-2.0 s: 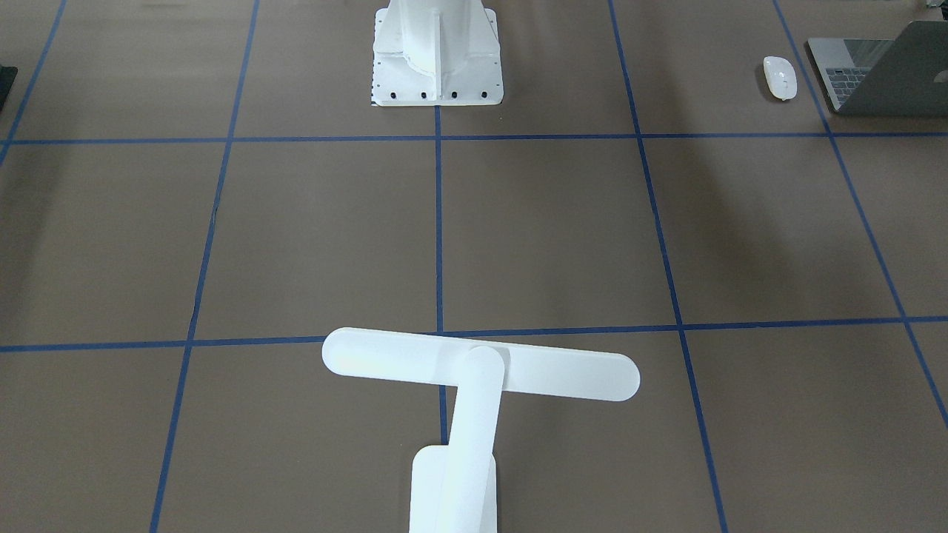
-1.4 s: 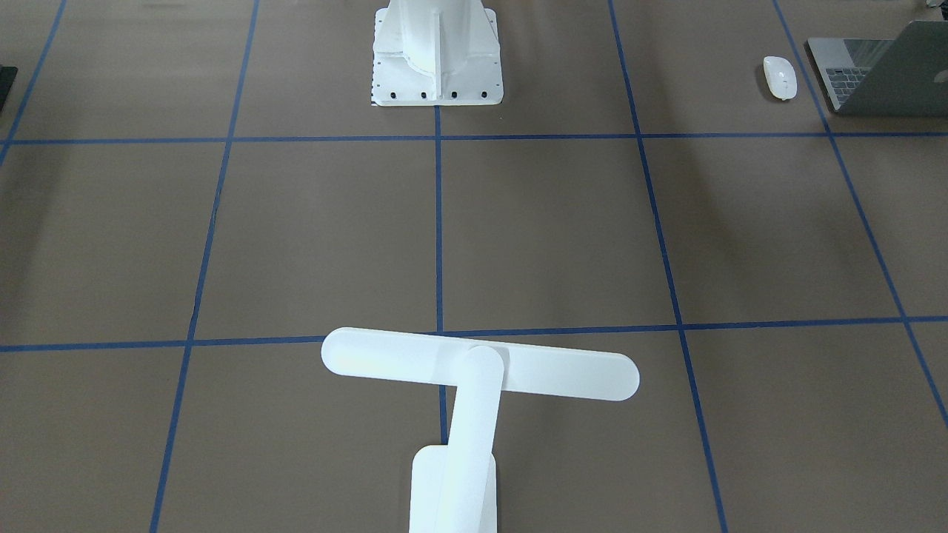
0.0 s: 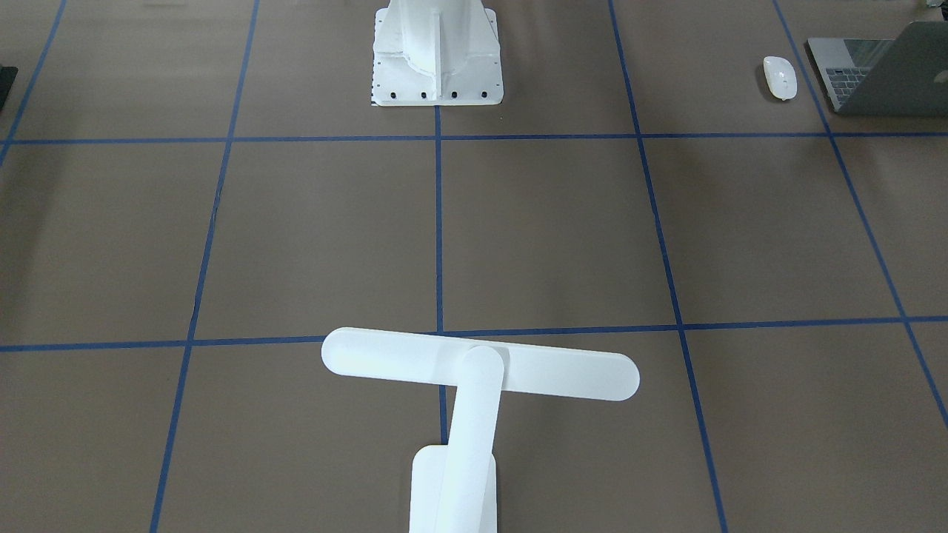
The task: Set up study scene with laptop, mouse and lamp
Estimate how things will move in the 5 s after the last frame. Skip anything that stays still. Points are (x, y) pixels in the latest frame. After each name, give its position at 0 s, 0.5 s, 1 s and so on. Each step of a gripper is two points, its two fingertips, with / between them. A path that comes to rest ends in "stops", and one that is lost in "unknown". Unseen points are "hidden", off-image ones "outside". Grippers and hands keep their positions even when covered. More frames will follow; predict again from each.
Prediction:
grey laptop: (893, 73) (893, 73) (893, 73) (893, 73) (894, 73) (895, 75) (897, 77) (901, 83) (917, 104) (933, 125) (937, 162)

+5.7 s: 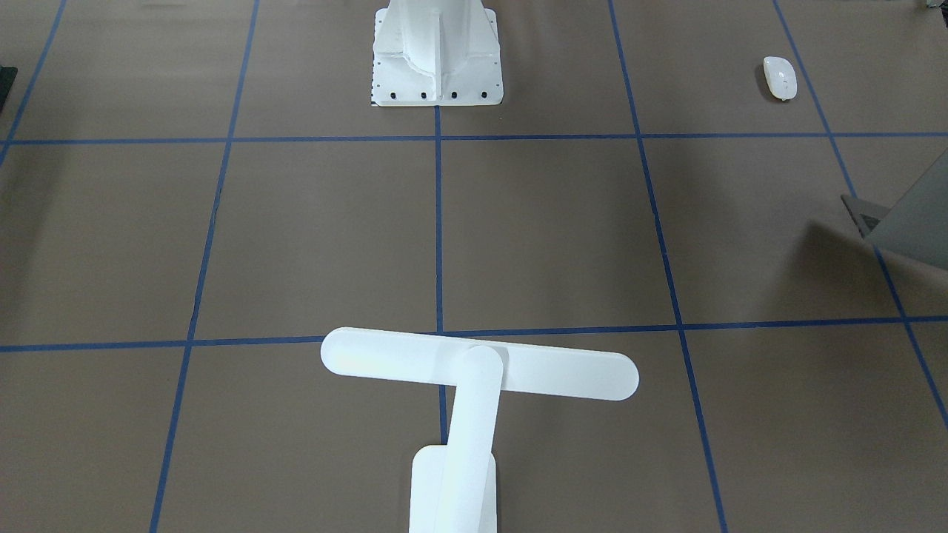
grey laptop: (938, 219) (869, 264) (777, 284) (673, 291) (576, 297) (503, 304) (469, 313) (459, 315) stops
robot's left gripper: outside outside (872, 269)/(873, 271) (737, 275)/(738, 278) (620, 277)/(620, 279) (536, 307)/(536, 309) (493, 333)/(493, 335) (482, 344)/(482, 346) (478, 345)/(478, 347) (479, 345)/(479, 348) (479, 337)/(481, 358)

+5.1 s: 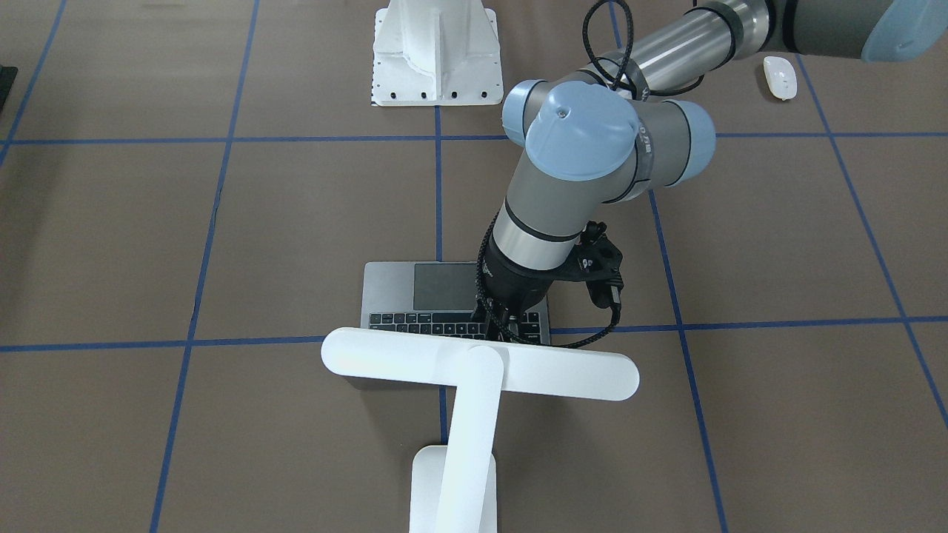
robot's left gripper: (478, 327)/(482, 364) (478, 299)/(483, 359) (552, 240)/(543, 285) (707, 220)/(679, 247) (906, 235)/(848, 242) outside outside outside outside stops

